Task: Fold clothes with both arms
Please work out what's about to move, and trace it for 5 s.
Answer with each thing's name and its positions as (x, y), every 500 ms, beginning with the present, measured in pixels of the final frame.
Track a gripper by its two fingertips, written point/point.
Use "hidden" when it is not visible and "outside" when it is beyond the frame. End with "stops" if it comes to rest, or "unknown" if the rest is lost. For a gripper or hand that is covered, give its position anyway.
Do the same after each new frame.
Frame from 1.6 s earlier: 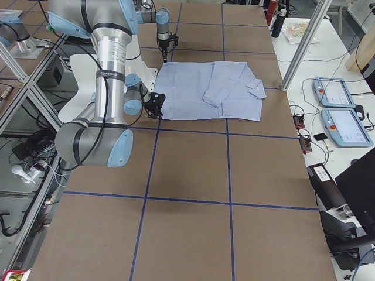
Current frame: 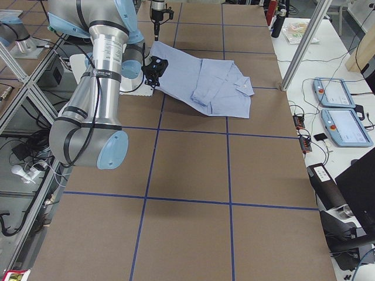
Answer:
light blue shirt: (203, 83) (207, 84) (210, 85) (213, 87) (217, 87) stops
robot's left gripper: (157, 42)/(157, 42) (156, 35)/(156, 35) (171, 40)/(171, 40) (196, 40)/(196, 40) (212, 43)/(212, 43) (221, 51)/(221, 51) (226, 56)/(226, 56) (226, 57)/(226, 57) (228, 53)/(228, 56) (225, 45)/(224, 50) (211, 47)/(210, 51)
robot's right gripper: (158, 86)/(158, 86) (159, 82)/(159, 82) (179, 80)/(179, 80) (206, 78)/(206, 79) (229, 85)/(229, 85) (239, 94)/(239, 94) (242, 104)/(242, 104) (243, 107)/(243, 107) (244, 105)/(244, 109) (249, 100)/(249, 111) (251, 105)/(253, 117)

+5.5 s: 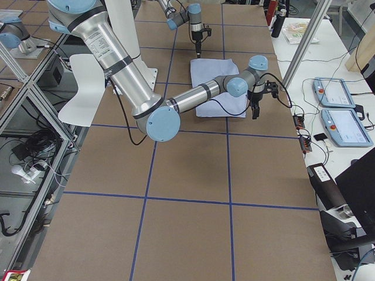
light blue shirt: (219, 88) (219, 88) (219, 88) (219, 88) (219, 87) (218, 84) (221, 80) (226, 76) (230, 73) stops
robot's left gripper: (200, 54)/(199, 58) (196, 58)/(195, 62) (193, 62)/(192, 65) (191, 63)/(191, 65) (191, 63)/(191, 63) (198, 59)/(198, 59) (219, 54)/(219, 54) (247, 52)/(247, 52) (254, 46)/(254, 50) (247, 37)/(246, 43) (243, 36)/(242, 41)
robot's right gripper: (252, 106)/(254, 119) (251, 107)/(254, 119) (251, 107)/(254, 119) (251, 106)/(254, 118) (251, 106)/(253, 118) (251, 106)/(253, 118) (250, 106)/(253, 118) (250, 105)/(253, 117) (249, 100)/(250, 112) (237, 84)/(234, 94) (224, 80)/(219, 90)

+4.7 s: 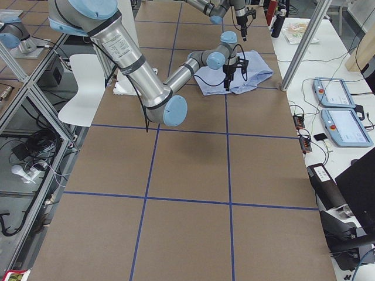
robot's left gripper: (245, 36)/(245, 42) (243, 36)/(242, 41) (242, 36)/(241, 42) (241, 37)/(240, 42) (241, 37)/(240, 43) (240, 38)/(240, 43) (240, 38)/(240, 43) (240, 38)/(239, 43) (240, 38)/(239, 43) (238, 39)/(237, 44) (212, 48)/(212, 50)
robot's right gripper: (232, 81)/(228, 91) (222, 81)/(216, 90) (216, 83)/(209, 91) (210, 87)/(204, 93) (209, 89)/(203, 94) (208, 90)/(203, 95) (208, 91)/(203, 96) (208, 91)/(204, 94) (206, 91)/(206, 91) (203, 85)/(202, 86) (193, 81)/(193, 81)

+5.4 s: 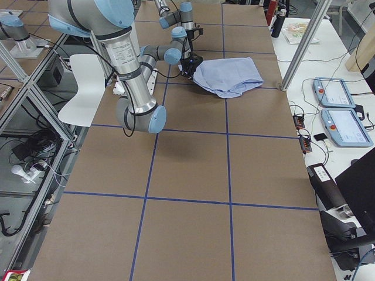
light blue shirt: (227, 76) (227, 76) (227, 76) (227, 76) (216, 78) (204, 80) (201, 82) (205, 82) (208, 82) (211, 83) (213, 84)
robot's left gripper: (190, 56)/(191, 58) (182, 61)/(184, 64) (180, 66)/(182, 69) (180, 68)/(181, 69) (180, 65)/(180, 65) (173, 53)/(173, 53) (170, 47)/(171, 47) (192, 49)/(192, 49) (210, 53)/(210, 53) (220, 63)/(220, 63) (226, 64)/(226, 65)
robot's right gripper: (192, 80)/(192, 80) (193, 79)/(192, 79) (192, 79)/(192, 79) (192, 79)/(192, 80) (188, 81)/(188, 82) (170, 73)/(169, 73) (174, 73)/(173, 73) (196, 76)/(195, 76) (215, 79)/(214, 79) (226, 85)/(226, 85) (230, 86)/(229, 88)

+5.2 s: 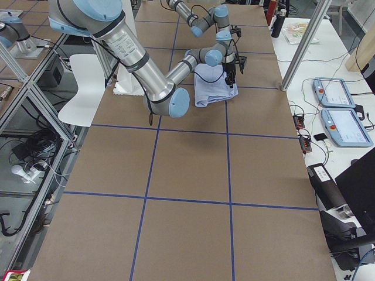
robot's left gripper: (228, 59)/(229, 62) (230, 40)/(228, 45) (233, 15)/(229, 21) outside/(222, 0) outside outside stops
robot's right gripper: (233, 84)/(232, 88) (244, 85)/(243, 95) (250, 116)/(254, 130) (230, 162)/(237, 180) (200, 178)/(203, 198) (201, 175)/(203, 195) stops

